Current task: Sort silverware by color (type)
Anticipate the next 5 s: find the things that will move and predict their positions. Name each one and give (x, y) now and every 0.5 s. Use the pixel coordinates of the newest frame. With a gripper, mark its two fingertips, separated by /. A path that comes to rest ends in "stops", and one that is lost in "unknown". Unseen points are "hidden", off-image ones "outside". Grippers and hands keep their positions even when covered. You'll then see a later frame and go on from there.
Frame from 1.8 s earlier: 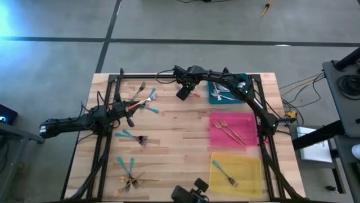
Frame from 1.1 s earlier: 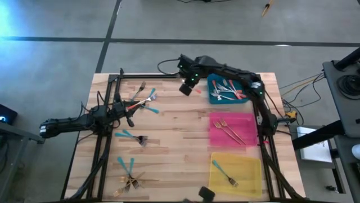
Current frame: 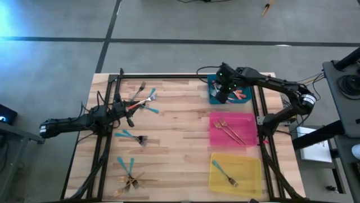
robot's right gripper: (221, 90)/(222, 89) (215, 82)/(217, 79) (197, 87)/(198, 85) (192, 100)/(192, 98) (199, 98)/(200, 96) (206, 101)/(207, 98) (212, 109)/(213, 107) (220, 110)/(220, 108) (227, 109)/(228, 107) (231, 109)/(231, 107) (230, 114)/(230, 112)

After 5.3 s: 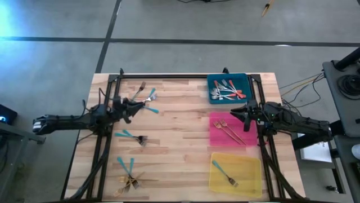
robot's left gripper: (144, 103)/(144, 104) (152, 100)/(153, 101) (142, 103)/(144, 103) (141, 104)/(144, 104) (142, 100)/(144, 101) (138, 98)/(140, 99) (140, 100)/(142, 102) (142, 102)/(142, 102) (142, 97)/(142, 97) (162, 89)/(162, 89) (184, 81)/(184, 81)

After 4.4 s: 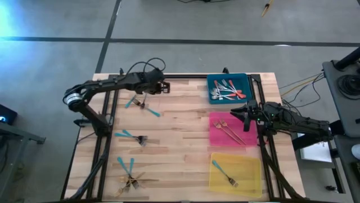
silver fork with red handle: hidden hidden (186, 86) (200, 102) (208, 108) (208, 101) (208, 95) (208, 94) (207, 91) (205, 90) (204, 89)
robot's left gripper: (160, 89)/(160, 89) (182, 80)/(182, 80) (187, 86)/(187, 86) (197, 95)/(197, 95) (210, 113)/(210, 113) (210, 104)/(210, 104) (208, 97)/(208, 97) (209, 97)/(209, 97) (208, 95)/(208, 95) (206, 90)/(206, 90) (205, 90)/(205, 90)
robot's right gripper: (229, 114)/(230, 112) (229, 114)/(230, 112) (229, 114)/(230, 112) (229, 114)/(230, 112) (229, 114)/(230, 112) (229, 114)/(230, 111) (228, 104)/(228, 102) (224, 103)/(225, 101) (221, 103)/(223, 100) (213, 103)/(216, 99) (207, 103)/(209, 99)

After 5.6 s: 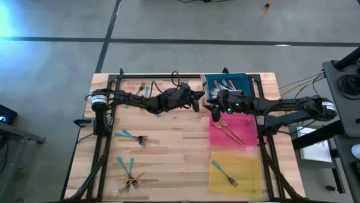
silver fork with red handle: (204, 90) (208, 102) (205, 107) (205, 107) (205, 106) (205, 106) (205, 104) (221, 87) (226, 88) (230, 89) (230, 90)
robot's left gripper: (204, 92)/(204, 92) (208, 103)/(208, 103) (206, 109)/(206, 109) (206, 108)/(206, 108) (207, 108)/(207, 108) (207, 107)/(207, 107) (206, 105)/(207, 108) (207, 107)/(208, 113) (207, 109)/(207, 115) (197, 112)/(198, 118) (158, 107)/(159, 113)
robot's right gripper: (204, 105)/(206, 101) (209, 105)/(212, 100) (212, 116)/(213, 111) (206, 118)/(206, 113) (202, 115)/(202, 110) (201, 113)/(201, 112) (203, 110)/(203, 110) (221, 88)/(221, 88) (233, 88)/(233, 88) (233, 88)/(235, 86) (225, 89)/(227, 87)

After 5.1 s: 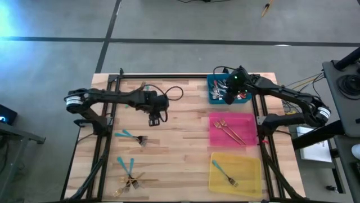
dark fork with teal handle: hidden hidden hidden (143, 110) (160, 95) (175, 84) (189, 93) (200, 98) (200, 98) (204, 98) (215, 114)
dark fork with teal handle: (145, 98) (145, 100) (144, 102) (144, 105) stops
robot's left gripper: (157, 108)/(157, 113) (149, 106)/(149, 109) (148, 109)/(147, 112) (147, 111)/(147, 111) (152, 94)/(152, 94) (176, 84)/(176, 84) (190, 95)/(190, 95) (200, 98)/(200, 98) (200, 98)/(200, 98) (200, 99)/(200, 99) (188, 105)/(188, 105)
robot's right gripper: (225, 89)/(227, 87) (225, 89)/(227, 87) (225, 89)/(227, 87) (225, 89)/(227, 87) (222, 90)/(224, 89) (205, 94)/(206, 92) (199, 98)/(199, 96) (199, 98)/(199, 95) (198, 95)/(198, 93) (199, 94)/(199, 94) (214, 110)/(214, 110)

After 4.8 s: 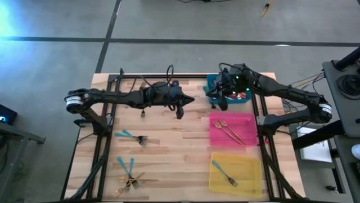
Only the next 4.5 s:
dark fork with teal handle: (209, 98) (223, 138) (231, 164) (233, 171) stops
robot's left gripper: (194, 99)/(194, 99) (184, 108)/(184, 108) (184, 112)/(184, 112) (164, 121)/(164, 121) (147, 110)/(148, 111) (143, 103)/(147, 106) (143, 102)/(147, 105) (142, 103)/(146, 106) (142, 105)/(145, 107) (146, 107)/(146, 107)
robot's right gripper: (206, 95)/(206, 95) (220, 138)/(220, 138) (229, 164)/(229, 164) (224, 166)/(226, 163) (224, 147)/(225, 143) stops

